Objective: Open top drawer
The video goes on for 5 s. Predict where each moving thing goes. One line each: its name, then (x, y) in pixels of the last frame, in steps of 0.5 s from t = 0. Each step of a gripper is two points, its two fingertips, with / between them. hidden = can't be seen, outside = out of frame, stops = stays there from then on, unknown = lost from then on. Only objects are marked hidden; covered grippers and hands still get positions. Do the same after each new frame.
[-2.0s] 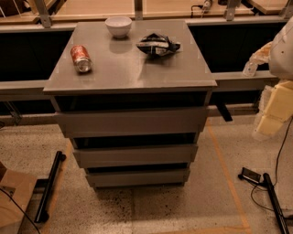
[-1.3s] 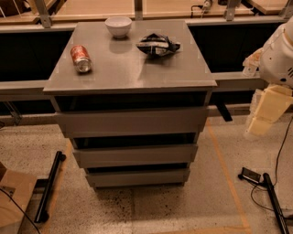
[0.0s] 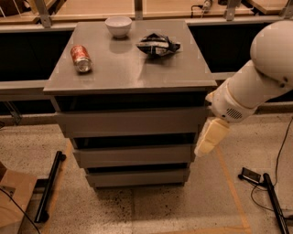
robot gripper with yellow fingers: (198, 154)/(206, 98) (197, 155)/(204, 99) (190, 157)/(197, 104) (181, 151)/(187, 101) (174, 142)/(180, 95) (170, 138)/(178, 95) (168, 139)/(178, 96) (162, 139)/(172, 98) (156, 138)/(167, 99) (155, 133)/(165, 102) (156, 125)/(161, 109)

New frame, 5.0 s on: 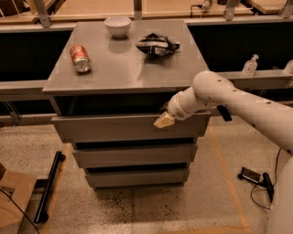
gray top drawer: (131, 119) (131, 121) (131, 122) (131, 124) (132, 127) (132, 130) (132, 133) stops
robot gripper with yellow fingers: (156, 125)/(161, 109) (155, 128)/(160, 112) (155, 129)/(159, 113) (156, 133)/(159, 116) (158, 142)/(162, 121) (161, 156)/(167, 127) (167, 180)/(179, 135) (163, 175)/(172, 126) (162, 171)/(170, 120) (159, 170)/(165, 127) (157, 164)/(163, 133)

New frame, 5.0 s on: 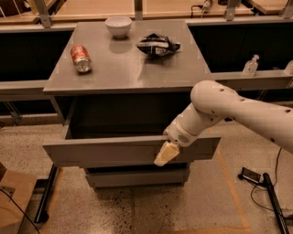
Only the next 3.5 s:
gray top drawer: (132, 135) (132, 139) (132, 143) (132, 143) (132, 143) (132, 144) (132, 148) (132, 153)
robot gripper with yellow fingers: (157, 164)/(163, 133) (160, 158)/(162, 141) (160, 162)/(161, 147) (161, 162)/(162, 147) (162, 163)/(162, 148) (164, 164)/(164, 149) (170, 169)/(170, 154) (170, 180)/(173, 157)

